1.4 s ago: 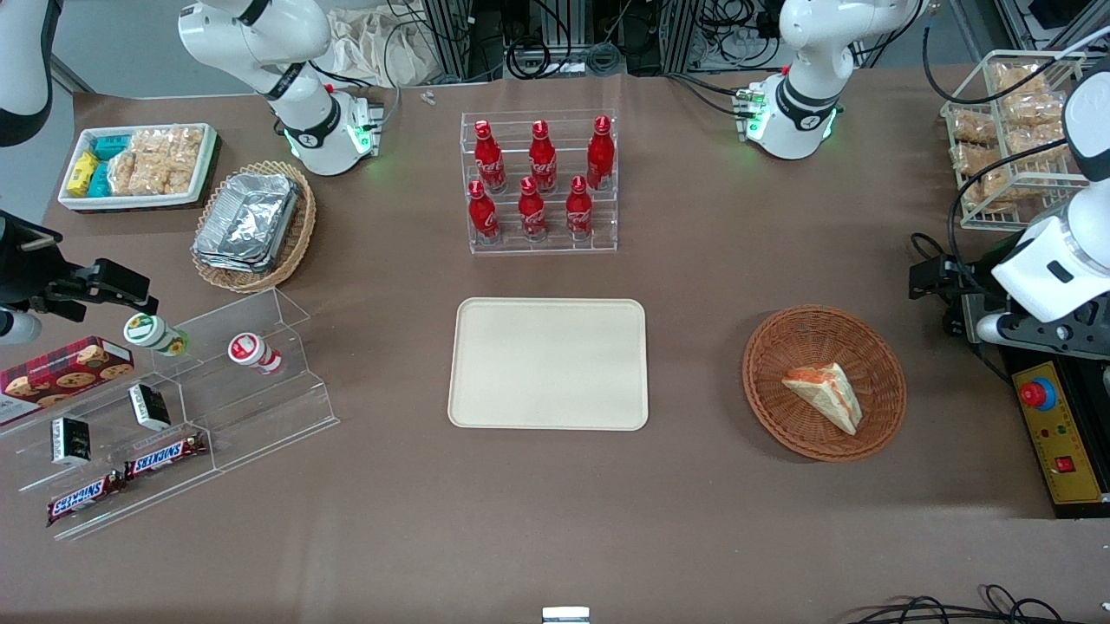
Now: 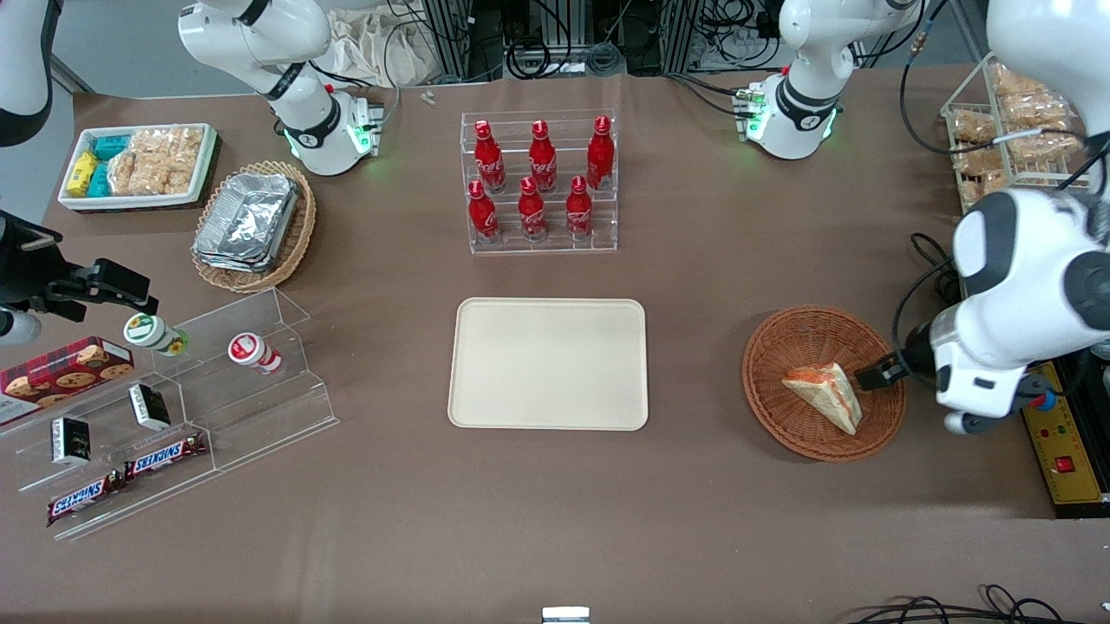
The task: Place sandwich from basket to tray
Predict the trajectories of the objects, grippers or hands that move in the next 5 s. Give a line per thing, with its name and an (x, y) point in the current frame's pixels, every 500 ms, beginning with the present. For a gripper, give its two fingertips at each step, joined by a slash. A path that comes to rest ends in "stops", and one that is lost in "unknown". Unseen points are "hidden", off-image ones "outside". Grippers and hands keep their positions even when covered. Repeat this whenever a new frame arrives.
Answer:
wrapped triangular sandwich: (827, 393) (827, 393) (827, 393) (827, 393) (827, 393) (826, 398) (844, 405) (864, 376) (776, 349) (674, 352) hidden
gripper: (863, 387)/(908, 359) (822, 410)/(860, 379) (824, 408)/(861, 375) (818, 406)/(853, 372) (813, 411)/(846, 378) (821, 406)/(834, 391) (843, 411)/(850, 401) (873, 378)/(883, 371) (775, 341)/(787, 338) (668, 346)/(679, 346) (629, 348)/(639, 348)

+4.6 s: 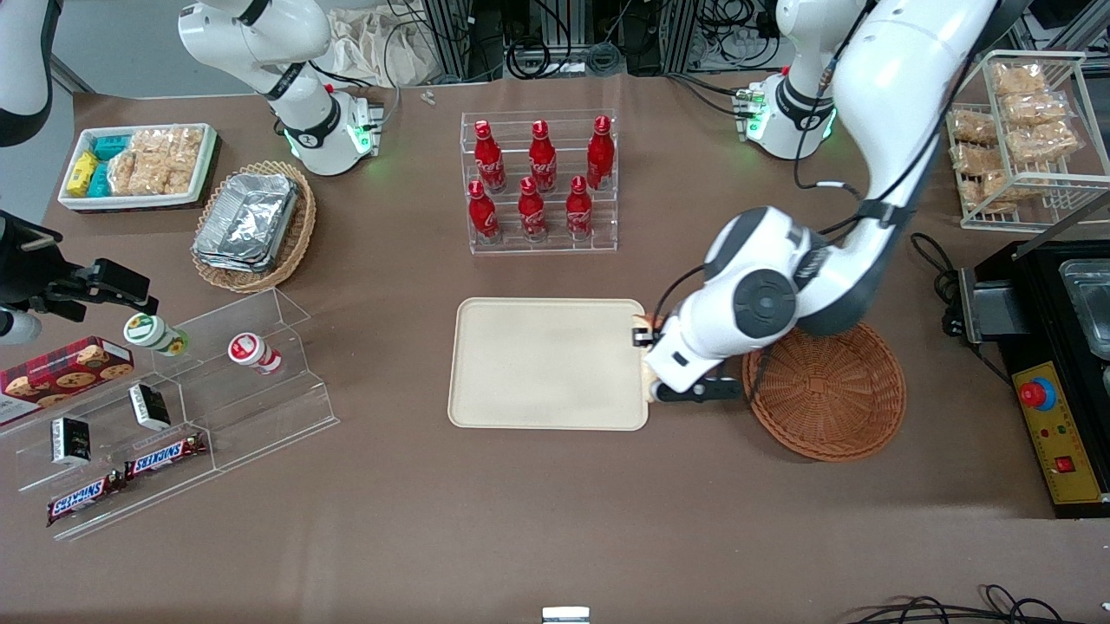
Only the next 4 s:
wrapped triangular sandwich: (652, 354) hidden hidden hidden (624, 359) stops
gripper: (651, 347)/(662, 346) (626, 349)/(636, 349) (620, 349)/(630, 348) (611, 352)/(649, 350) (682, 357)/(735, 346) (773, 321)/(831, 304) (860, 310)/(919, 290) (939, 298)/(998, 283) (936, 294)/(997, 284)

